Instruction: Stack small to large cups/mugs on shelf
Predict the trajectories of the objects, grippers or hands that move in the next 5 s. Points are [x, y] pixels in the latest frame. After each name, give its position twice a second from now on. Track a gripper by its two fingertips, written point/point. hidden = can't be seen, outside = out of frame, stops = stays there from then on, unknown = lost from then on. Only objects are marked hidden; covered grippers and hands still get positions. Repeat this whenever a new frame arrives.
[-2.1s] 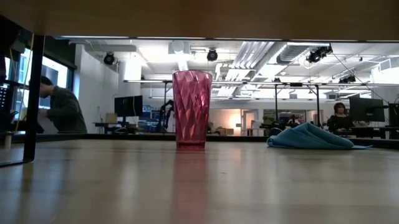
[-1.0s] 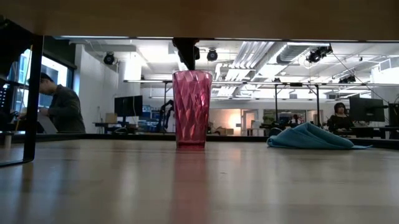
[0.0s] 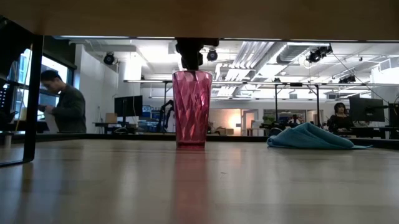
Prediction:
pink faceted plastic cup: [191, 108] [191, 108] [191, 108] [195, 108] [178, 104] [178, 79] [181, 49] [181, 27] hidden hidden hidden
left gripper: [195, 78]/[193, 77] [195, 78]/[193, 77] [197, 82]/[195, 80] [196, 84]/[196, 82] [183, 81]/[183, 80] outside outside outside outside outside outside

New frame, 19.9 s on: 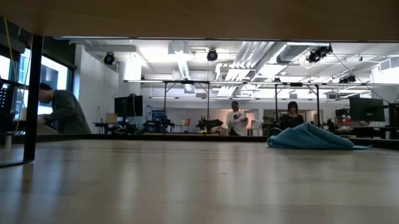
left gripper: outside outside outside outside outside outside [101, 41]/[98, 39] [106, 52]/[104, 49] [107, 56]/[105, 54] stops
right gripper: outside outside outside outside outside [311, 34]/[313, 23] [308, 47]/[310, 36] [307, 58]/[309, 49] [307, 62]/[309, 56] stops

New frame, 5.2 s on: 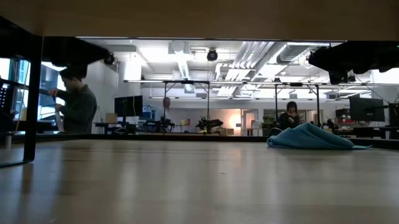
left gripper: [109, 54]/[107, 52] [105, 50]/[103, 48] [101, 47]/[99, 45] [98, 44]/[95, 42] stops
right gripper: [308, 60]/[309, 58] [308, 60]/[309, 58] [308, 60]/[310, 57] [309, 60]/[310, 57] [312, 56]/[313, 54] stops

